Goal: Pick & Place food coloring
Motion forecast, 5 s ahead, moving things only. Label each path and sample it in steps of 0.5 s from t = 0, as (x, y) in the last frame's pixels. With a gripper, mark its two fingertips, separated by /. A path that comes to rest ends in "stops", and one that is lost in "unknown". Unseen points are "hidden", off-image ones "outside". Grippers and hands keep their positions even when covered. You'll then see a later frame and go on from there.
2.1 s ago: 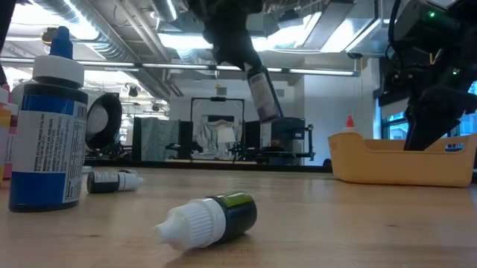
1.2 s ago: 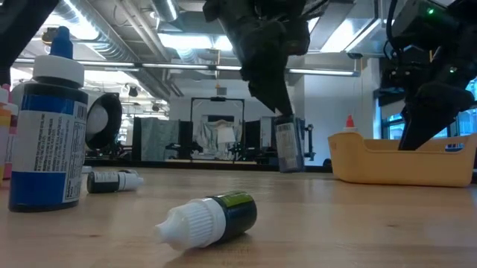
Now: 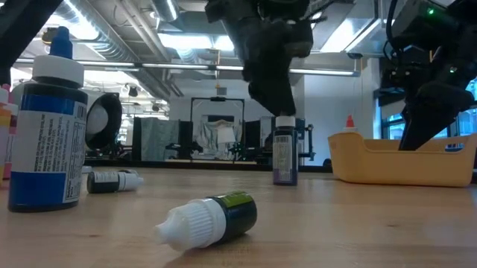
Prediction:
purple food coloring bottle: (285, 147) (285, 147) (285, 147) (285, 147) (285, 147) (285, 147) (295, 140) (321, 124) (347, 108) (357, 127) (367, 145)
robot's left gripper: (287, 122)/(291, 114) (272, 67)/(271, 52) (247, 28)/(243, 9) (244, 24)/(240, 6) (243, 28)/(239, 10) (243, 28)/(238, 11) (242, 29)/(238, 12) (242, 32)/(238, 14) (241, 36)/(239, 20) stops
robot's right gripper: (403, 154)/(401, 154) (364, 96)/(358, 100) (335, 40)/(326, 51) (319, 41)/(306, 53) (294, 106)/(282, 109) (287, 119)/(276, 122) (284, 126)/(276, 130) (298, 105)/(291, 109) (347, 68)/(344, 72) (356, 114)/(354, 115) (362, 128)/(360, 127)

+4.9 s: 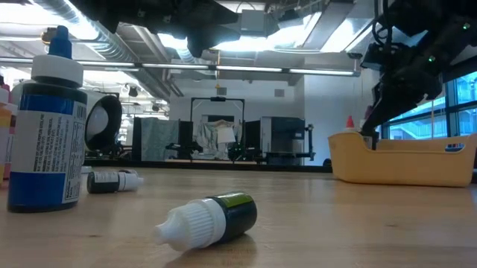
purple food coloring bottle: (367, 144) (363, 146) (354, 147) (350, 147) (354, 148) stops
robot's left gripper: (241, 36)/(239, 20) (241, 36)/(239, 20) (241, 36)/(239, 20) (241, 36)/(239, 20) (241, 36)/(239, 20) (241, 36)/(239, 20) (239, 42)/(237, 24) (236, 47)/(235, 26) (136, 75)/(148, 61) (44, 78)/(62, 80) (37, 77)/(56, 79)
robot's right gripper: (364, 129)/(362, 128) (358, 130)/(357, 130) (350, 137)/(349, 136) (345, 133)/(344, 133) (348, 136)/(347, 135) (354, 133)/(351, 132) (365, 103)/(362, 107) (362, 99)/(359, 103) (347, 79)/(343, 84) (342, 70)/(338, 74) (342, 71)/(338, 74)

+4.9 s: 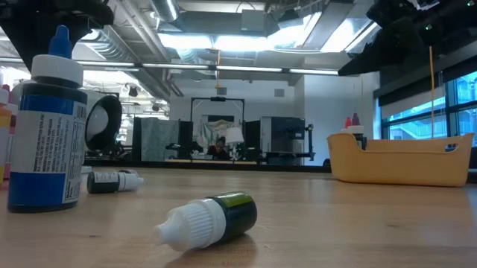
pink food coloring bottle: (5, 136) (5, 136) (5, 136) (5, 136) (5, 136) (5, 136) (5, 136) (68, 112) (163, 90) (196, 110) (229, 130)
robot's left gripper: (36, 76)/(55, 79) (47, 78)/(62, 79) (45, 78)/(67, 79) (32, 78)/(61, 80) outside/(21, 108) outside/(18, 124) outside/(6, 121) (44, 104)/(55, 103) (187, 66)/(195, 57) (232, 104)/(238, 99) (237, 123)/(242, 121)
robot's right gripper: (342, 71)/(338, 74) (342, 71)/(338, 74) (337, 61)/(333, 64) (337, 61)/(333, 64) (337, 61)/(333, 64) (337, 61)/(333, 64) (337, 61)/(333, 64) (336, 59)/(333, 62) (329, 62)/(326, 64) (330, 83)/(326, 83) (336, 91)/(332, 93)

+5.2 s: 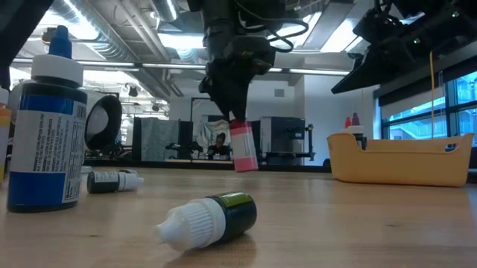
pink food coloring bottle: (242, 138) (240, 142) (238, 145) (238, 146) (238, 146) (238, 146) (238, 146) (238, 146) (299, 95) (368, 87) (384, 114)
robot's left gripper: (234, 125)/(240, 122) (224, 126)/(230, 123) (211, 116)/(213, 114) (239, 90)/(240, 86) (211, 32)/(210, 26) (200, 31)/(199, 27) (198, 35)/(197, 30) stops
robot's right gripper: (336, 91)/(332, 93) (336, 91)/(332, 93) (336, 91)/(332, 93) (319, 71)/(312, 80) (273, 74)/(266, 80) (235, 109)/(227, 112) (242, 127)/(235, 129) (239, 127)/(235, 128) (306, 50)/(299, 57) (375, 74)/(373, 78) (383, 102)/(383, 103)

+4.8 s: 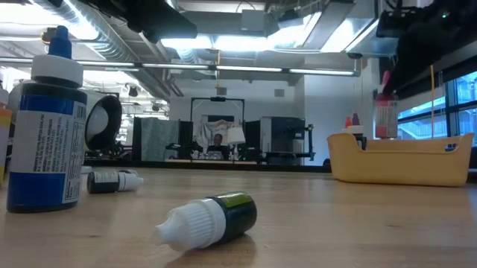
pink food coloring bottle: (386, 108) (380, 122) (375, 136) (369, 150) stops
robot's right gripper: (385, 94)/(385, 95) (381, 117)/(382, 115) (361, 114)/(365, 113) (362, 140)/(366, 138) (364, 141)/(367, 140) (364, 142)/(369, 139) (363, 142)/(367, 138) (362, 142)/(367, 138) (360, 138)/(367, 131) (355, 119)/(362, 113) (329, 41)/(316, 55)

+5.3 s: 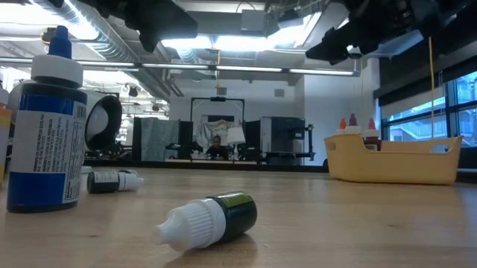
robot's left gripper: (198, 35)/(198, 27) (198, 34)/(198, 26) (214, 43)/(212, 30) (208, 55)/(211, 38) (123, 86)/(127, 69) (37, 108)/(44, 93) (7, 101)/(10, 93) outside outside outside (53, 96)/(54, 91)
robot's right gripper: (324, 42)/(306, 56) (316, 70)/(298, 80) (315, 71)/(298, 80) (315, 71)/(298, 79) (315, 72)/(298, 80) stops

